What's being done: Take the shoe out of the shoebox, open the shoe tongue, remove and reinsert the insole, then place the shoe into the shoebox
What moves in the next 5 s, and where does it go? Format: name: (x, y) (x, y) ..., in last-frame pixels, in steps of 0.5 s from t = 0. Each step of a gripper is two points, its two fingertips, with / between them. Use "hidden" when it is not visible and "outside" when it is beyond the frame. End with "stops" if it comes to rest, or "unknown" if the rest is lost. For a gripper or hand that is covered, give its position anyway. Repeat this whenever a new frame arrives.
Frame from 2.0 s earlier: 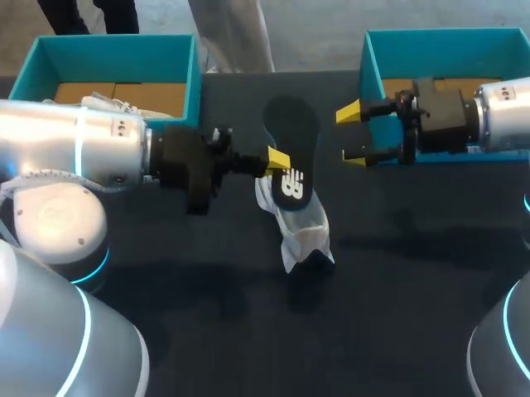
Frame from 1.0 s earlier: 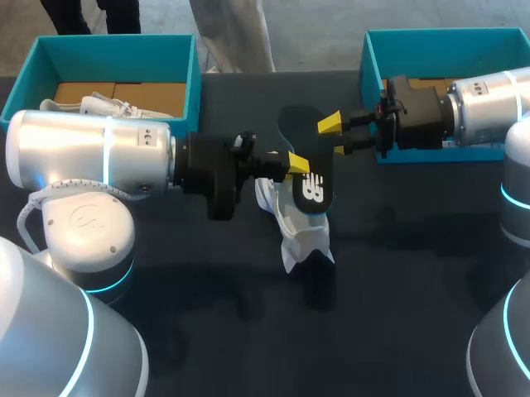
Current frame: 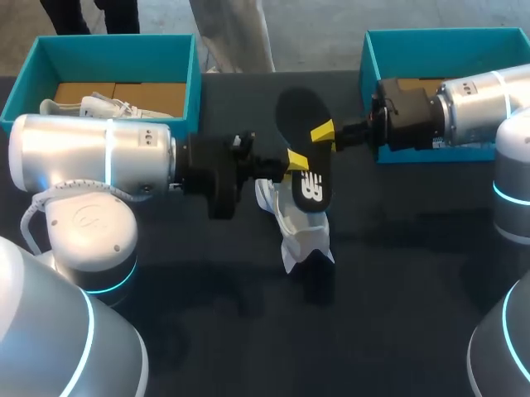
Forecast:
black insole with white logo: (306, 149) (307, 157) (304, 164) (299, 168) stops
robot's left gripper: (306, 166)/(305, 168) (298, 151)/(280, 183) (278, 127)/(249, 169) (277, 115)/(238, 150) (290, 107)/(242, 132) (306, 99)/(252, 114) (311, 103)/(255, 110) (316, 106)/(260, 111) (316, 107)/(259, 113) (330, 96)/(276, 110) (314, 102)/(267, 128)
robot's right gripper: (312, 139)/(312, 140) (313, 147)/(313, 148) (309, 154)/(309, 155) (303, 156)/(303, 157) (298, 157)/(298, 159) (295, 153)/(296, 154) (300, 152)/(300, 153) stops

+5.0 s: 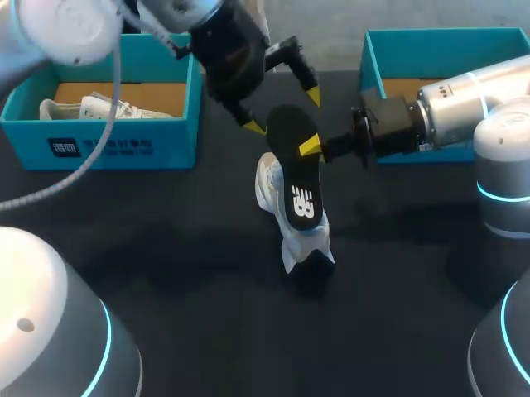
black insole with white logo: (297, 165) (300, 167) (301, 167) (305, 168) (303, 170) (300, 171) (295, 171) (288, 169) (287, 168) (288, 170) (288, 175)
robot's left gripper: (314, 102)/(267, 128) (293, 101)/(255, 132) (279, 113)/(254, 149) (271, 118)/(259, 158) (266, 127)/(259, 165) (274, 129)/(273, 161) (279, 133)/(278, 151) (285, 134)/(284, 148) (287, 139)/(286, 148) (288, 144)/(288, 150) (290, 150)/(290, 153)
robot's right gripper: (300, 153)/(301, 154) (303, 157)/(303, 158) (304, 155)/(305, 156) (309, 157)/(309, 158) (313, 154)/(313, 155) (307, 153)/(307, 155) (300, 158)/(300, 160) (290, 157)/(290, 159) (291, 156)/(292, 158) (293, 158)/(293, 159) (293, 157)/(294, 163)

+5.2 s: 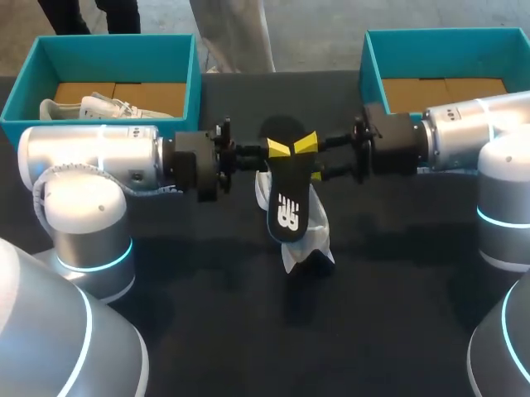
black insole with white logo: (287, 178) (280, 184) (281, 185) (281, 186) (282, 187) (282, 187) (282, 187) (280, 183) (280, 184) (282, 186) (285, 193)
robot's left gripper: (289, 153)/(289, 156) (282, 161)/(282, 163) (281, 164)/(281, 167) (281, 164)/(281, 167) (281, 165)/(281, 167) (281, 165)/(281, 167) (281, 165)/(281, 167) (283, 165)/(284, 168) (284, 173)/(284, 176) (289, 180)/(289, 183) (292, 187)/(292, 190)
robot's right gripper: (295, 151)/(297, 168) (309, 154)/(318, 189) (324, 168)/(340, 202) (326, 168)/(342, 203) (326, 168)/(342, 203) (326, 168)/(342, 203) (327, 168)/(343, 202) (337, 190)/(359, 216) (339, 200)/(363, 225) (338, 213)/(364, 232) (340, 221)/(366, 233)

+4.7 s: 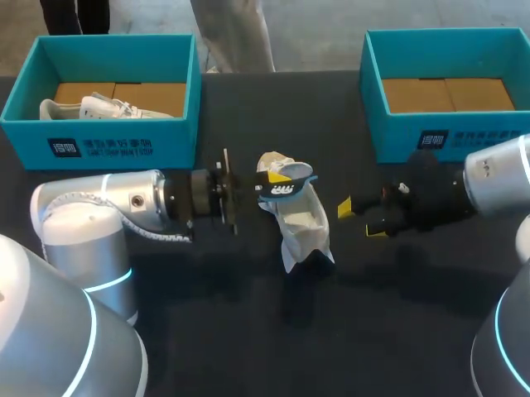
black insole with white logo: (283, 187) (287, 197) (289, 202) (292, 200) (296, 202) (298, 204) (301, 207) (302, 211) stops
robot's left gripper: (291, 182)/(291, 184) (293, 192)/(293, 195) (293, 198)/(294, 200) (297, 199)/(297, 202) (300, 201)/(301, 204) (306, 203)/(306, 205) (306, 206)/(306, 209) (305, 211)/(305, 213) stops
robot's right gripper: (340, 215)/(366, 230) (338, 223)/(363, 235) (335, 223)/(360, 235) (335, 235)/(360, 244) (333, 234)/(358, 241) (333, 234)/(357, 240) (335, 225)/(360, 230) (334, 222)/(359, 227) (334, 223)/(359, 227) (333, 228)/(357, 230) (338, 227)/(362, 229)

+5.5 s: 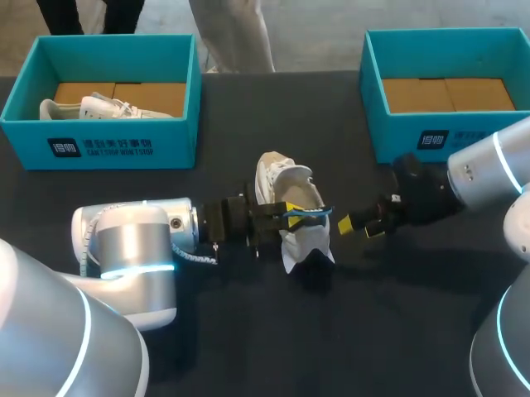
robot's left gripper: (304, 212)/(304, 215) (305, 198)/(308, 215) (305, 210)/(306, 212) (299, 211)/(299, 214) (300, 200)/(302, 218) (303, 211)/(304, 219) (300, 213)/(300, 216) (303, 203)/(303, 219) (309, 200)/(309, 220) (311, 213)/(311, 216) (308, 214)/(308, 216)

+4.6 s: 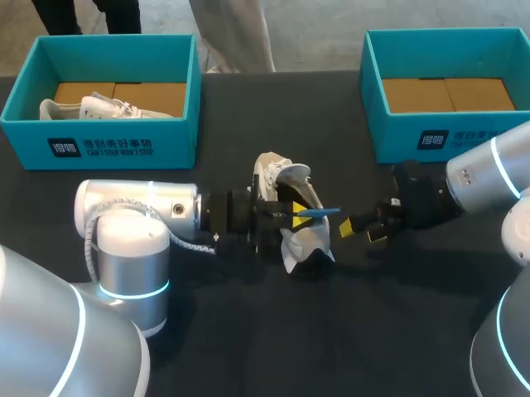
robot's left gripper: (310, 214)/(310, 216) (308, 214)/(308, 216) (309, 203)/(309, 214) (313, 207)/(313, 219) (309, 212)/(308, 215) (301, 215)/(301, 217) (304, 201)/(302, 220) (306, 215)/(306, 217) (302, 214)/(302, 216) (305, 202)/(303, 216) (302, 216)/(302, 217)
robot's right gripper: (342, 233)/(368, 237) (350, 237)/(375, 238) (354, 233)/(380, 235) (352, 233)/(378, 235) (350, 235)/(377, 237) (350, 237)/(376, 239) (349, 236)/(376, 238) stops

